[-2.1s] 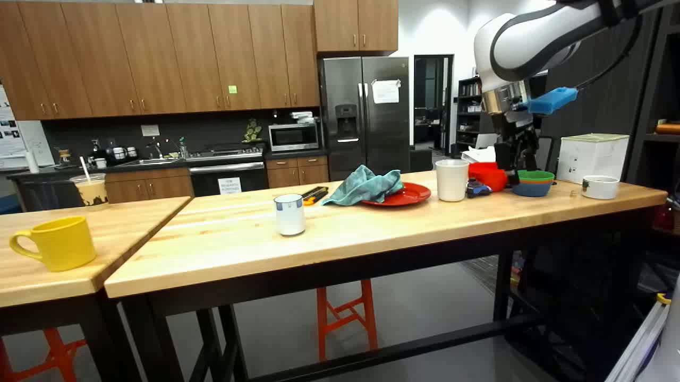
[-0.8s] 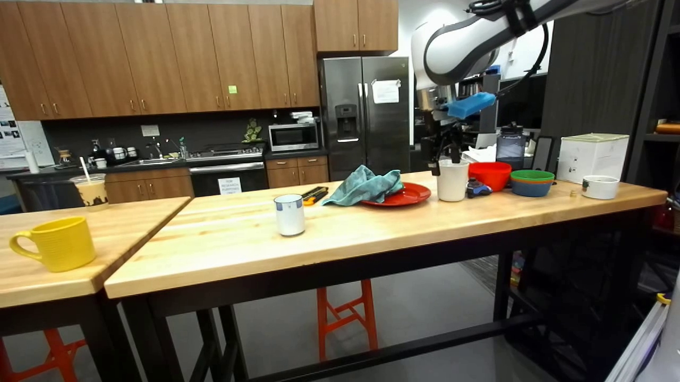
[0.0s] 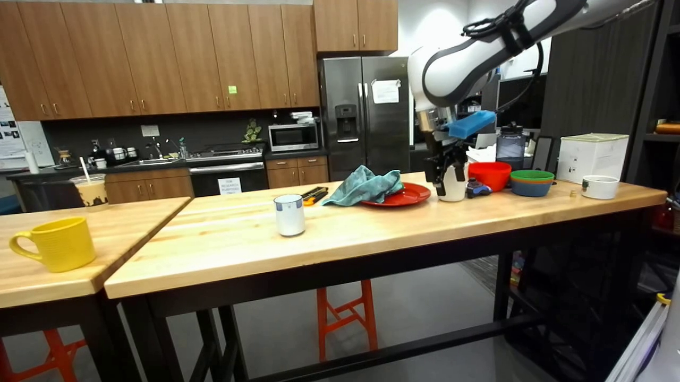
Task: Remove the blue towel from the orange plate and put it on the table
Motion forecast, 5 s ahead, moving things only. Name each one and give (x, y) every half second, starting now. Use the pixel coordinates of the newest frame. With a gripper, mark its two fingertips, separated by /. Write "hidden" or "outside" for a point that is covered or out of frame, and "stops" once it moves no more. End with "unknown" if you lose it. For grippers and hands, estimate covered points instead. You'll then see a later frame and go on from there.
gripper: (461, 183)/(443, 196) (423, 198)/(404, 210) (390, 168)/(369, 176) (389, 165)/(368, 172) (389, 165)/(368, 173) (389, 166)/(368, 174) (391, 168)/(370, 176) (392, 172)/(371, 180) (394, 176)/(374, 185) stops

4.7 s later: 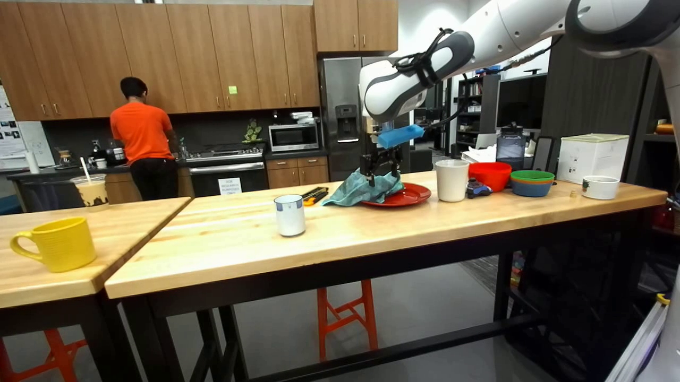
gripper: (394, 177)/(374, 186) (394, 178)/(373, 186) (386, 180)/(366, 188) (383, 180)/(362, 188) (382, 180)/(362, 188) (381, 182)/(364, 189) (375, 187)/(370, 190) (374, 187)/(372, 188) (373, 179)/(371, 180) (377, 175)/(375, 176) (386, 169)/(384, 170)

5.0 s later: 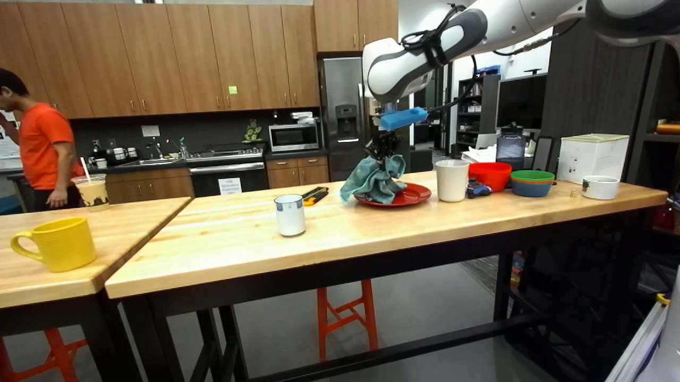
blue towel: (374, 180) (382, 180) (379, 194) stops
gripper: (386, 169)/(384, 170) (397, 168)/(395, 169) (403, 168)/(396, 171) (406, 167)/(395, 172) (407, 167)/(395, 172) (407, 167)/(395, 172) (407, 167)/(395, 172) (407, 167)/(395, 172) (407, 167)/(395, 172) (409, 168)/(393, 175) (416, 172)/(396, 182)

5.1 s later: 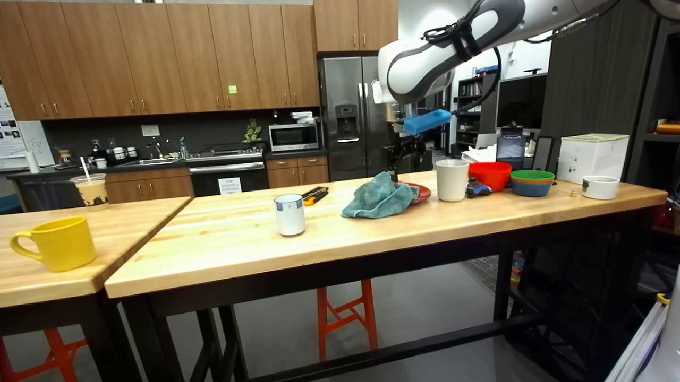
gripper: (417, 172)/(396, 182) (420, 168)/(400, 178) (420, 170)/(400, 180) (421, 174)/(400, 184) (428, 185)/(408, 196) (425, 182)/(406, 195) (414, 173)/(398, 187) (408, 181)/(387, 191) (409, 181)/(387, 189) (417, 190)/(397, 198) (404, 178)/(394, 180)

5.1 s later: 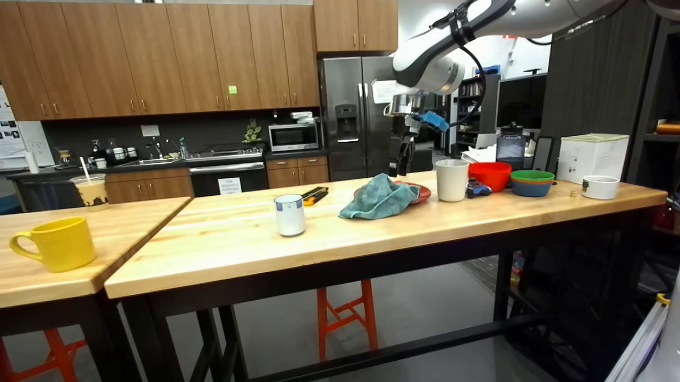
gripper: (402, 177)/(394, 178) (407, 178)/(411, 175) (418, 186)/(426, 185) (410, 191)/(420, 192) (398, 185)/(407, 188) (394, 185)/(403, 188) (394, 185)/(403, 187) (396, 185)/(402, 187) (397, 189)/(400, 190) stops

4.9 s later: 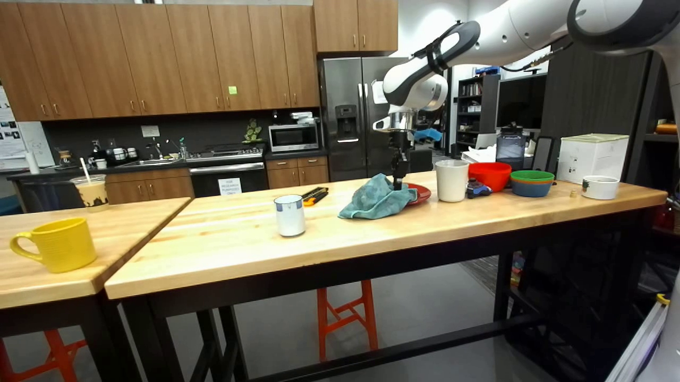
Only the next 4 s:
blue towel: (377, 198) (377, 198) (386, 196) (395, 194) (407, 193) (423, 198) (428, 204) stops
gripper: (397, 190)/(398, 191) (397, 191)/(398, 191) (396, 190)/(397, 190) (404, 180)/(405, 180) (434, 173)/(434, 173) (452, 176)/(453, 176) stops

